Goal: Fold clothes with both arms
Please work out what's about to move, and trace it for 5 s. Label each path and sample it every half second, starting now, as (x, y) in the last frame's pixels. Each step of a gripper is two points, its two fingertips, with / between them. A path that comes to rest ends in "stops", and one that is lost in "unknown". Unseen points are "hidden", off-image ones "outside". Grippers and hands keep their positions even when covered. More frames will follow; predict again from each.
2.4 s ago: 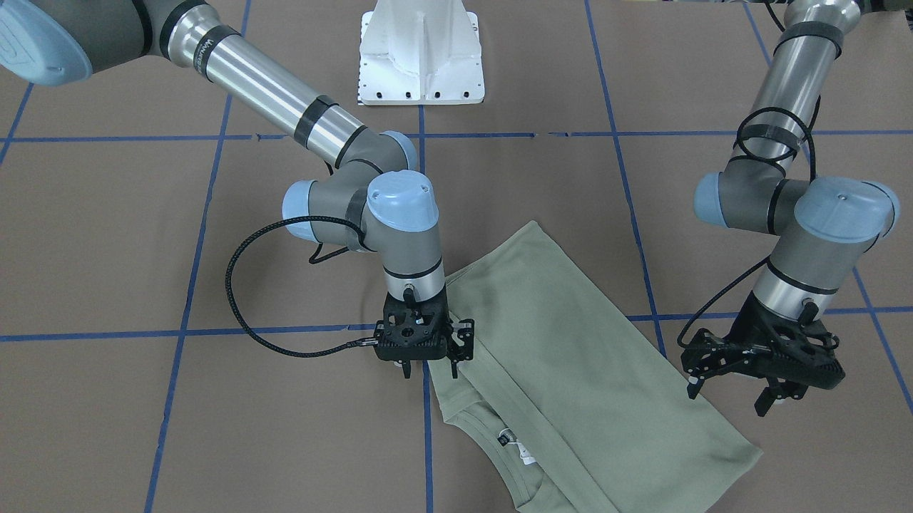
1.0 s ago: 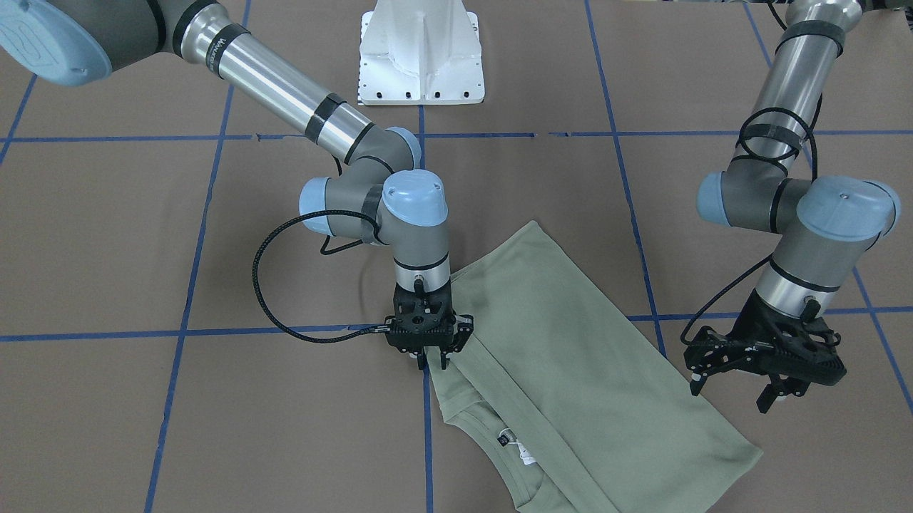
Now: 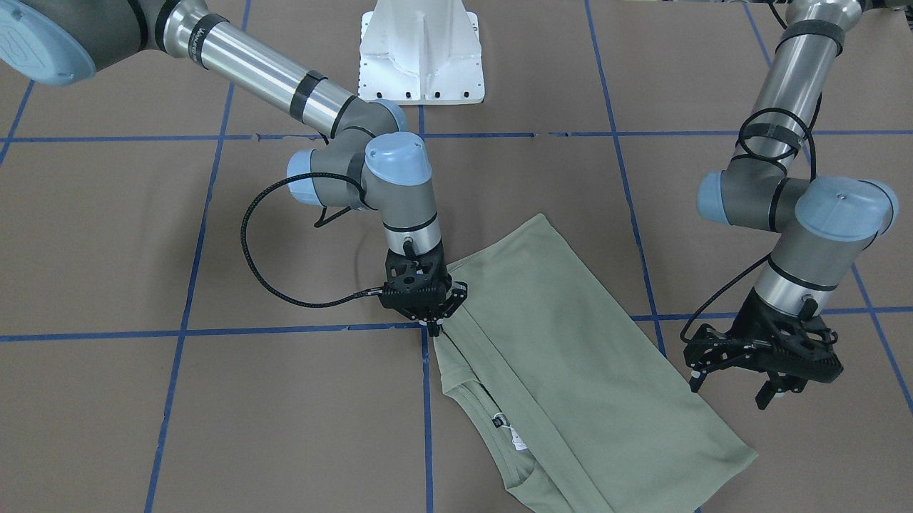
sage green t-shirt: (579, 385) (524, 348) (481, 317) (464, 299) (458, 292) stops
robot's left gripper: (757, 405)/(695, 389) (752, 405)/(691, 388) (749, 404)/(688, 388) (745, 404)/(685, 387) (736, 399)/(676, 380) (735, 397)/(675, 378) (735, 396)/(676, 378) (735, 396)/(676, 378) (735, 396)/(676, 378) (730, 395)/(672, 376) (726, 393)/(668, 375)
robot's right gripper: (436, 335)/(435, 335) (410, 279)/(409, 279) (377, 194)/(377, 194) (372, 177)/(369, 177) (406, 204)/(369, 207) (439, 249)/(389, 252) (423, 260)/(387, 262) (418, 257)/(388, 259) (400, 257)/(396, 257) (371, 253)/(370, 253) (344, 250)/(323, 251)

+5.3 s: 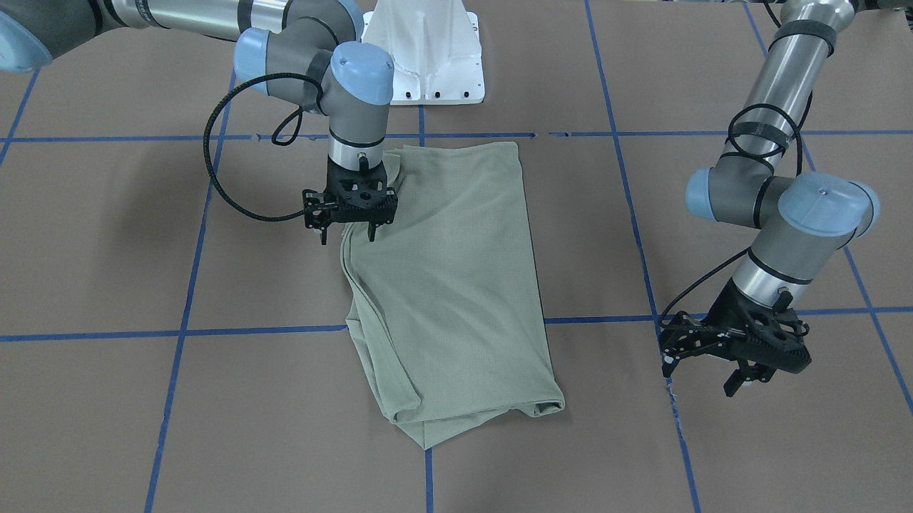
robot's right gripper: (368, 240)/(325, 243) (410, 194)/(361, 195) (408, 181)/(365, 180) (382, 184)/(365, 183) (339, 180)/(339, 180) (383, 183)/(368, 182) (410, 198)/(383, 191) (398, 203)/(377, 197) (382, 198)/(375, 196) (356, 190)/(356, 190) (353, 192)/(339, 190)

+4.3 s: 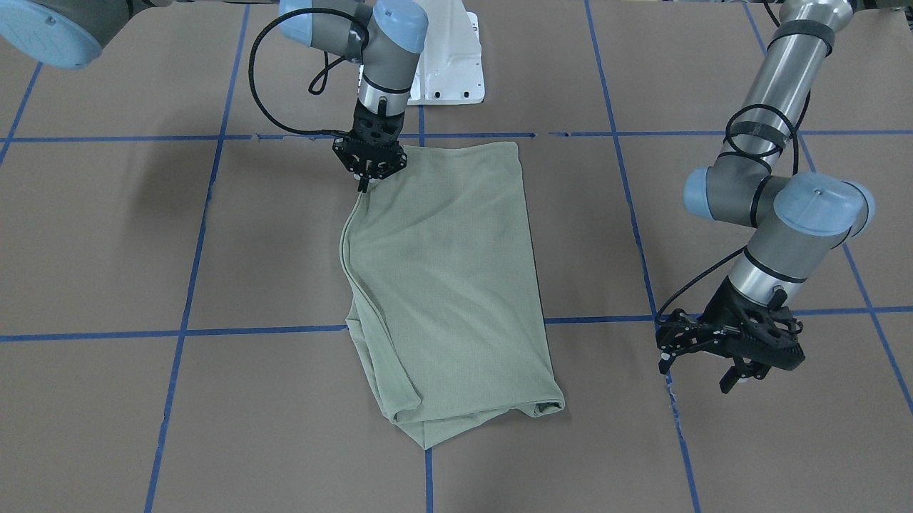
robot's right gripper: (363, 191)/(363, 191) (349, 190)/(348, 190) (364, 191)/(326, 186) (390, 210)/(340, 210) (412, 279)/(360, 284) (387, 308)/(337, 319) (376, 313)/(335, 323) (378, 313)/(342, 322) (381, 311)/(347, 319) (375, 314)/(344, 322) (343, 331)/(310, 337)

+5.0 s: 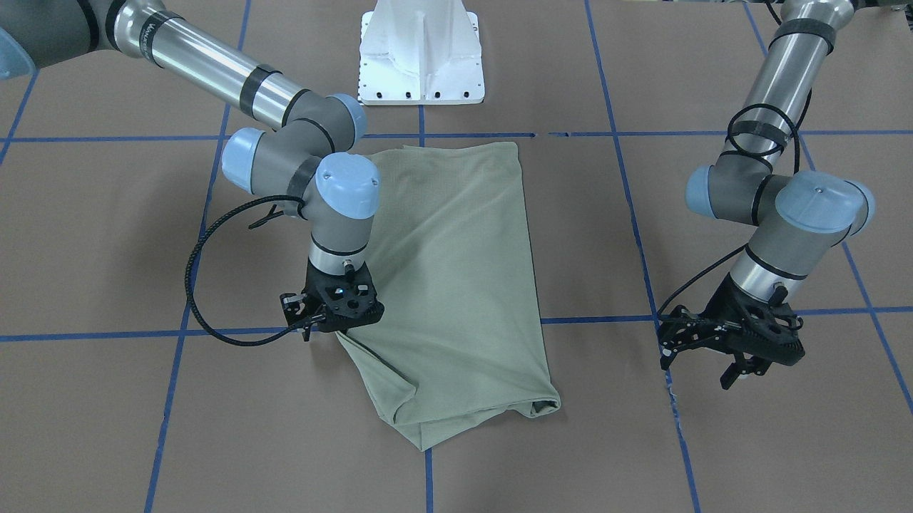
sage green t-shirt: (441, 291) (431, 295) (420, 299) (412, 302) stops
robot's right gripper: (341, 331)/(308, 338) (307, 349)/(268, 355) (363, 343)/(305, 352) (387, 358)/(330, 367) (391, 379)/(336, 388) (391, 385)/(336, 393) (380, 401)/(332, 407) (383, 409)/(342, 412) (386, 408)/(350, 409) (372, 411)/(363, 411) (353, 426)/(352, 426)

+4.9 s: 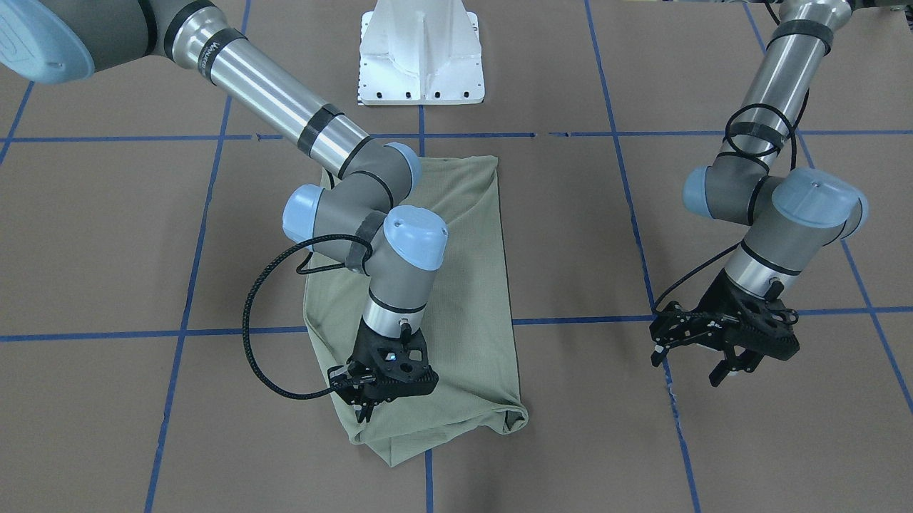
robot's left gripper: (709, 382)/(655, 364) (704, 381)/(650, 361) (703, 380)/(649, 360) (688, 349)/(638, 330) (637, 248)/(593, 233) (549, 197)/(510, 191) (509, 175)/(478, 173) (503, 167)/(473, 165) (497, 168)/(478, 167) (481, 168)/(479, 167) (479, 167)/(478, 167)
robot's right gripper: (362, 420)/(361, 420) (310, 443)/(308, 443) (339, 431)/(312, 439) (389, 355)/(332, 369) (377, 251)/(328, 257) (355, 205)/(312, 204) (357, 199)/(314, 196) (363, 194)/(320, 192) (366, 192)/(323, 190) (378, 192)/(345, 185) (375, 190)/(347, 179)

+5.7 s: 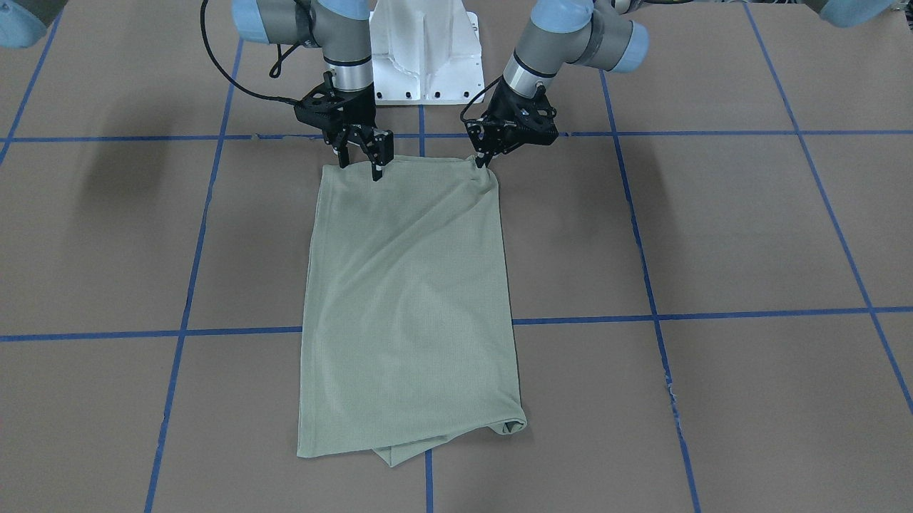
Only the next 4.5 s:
sage green t-shirt: (408, 309) (408, 309) (408, 309) (415, 262) (422, 211) (425, 200) (426, 220) (426, 239) (425, 252) (422, 258)
robot's left gripper: (480, 168)/(478, 168) (480, 168)/(478, 168) (478, 166)/(477, 166) (477, 115)/(476, 115) (488, 29)/(486, 29) (499, 104)/(497, 104) (514, 192)/(512, 191) (525, 235)/(524, 235) (517, 270)/(515, 270) (518, 276)/(514, 276)
robot's right gripper: (377, 180)/(346, 168) (376, 180)/(351, 170) (368, 177)/(365, 176) (370, 144)/(368, 143) (360, 76)/(357, 76) (378, 122)/(375, 121) (392, 205)/(389, 204) (393, 252)/(390, 251) (385, 282)/(381, 281) (376, 299)/(371, 297)

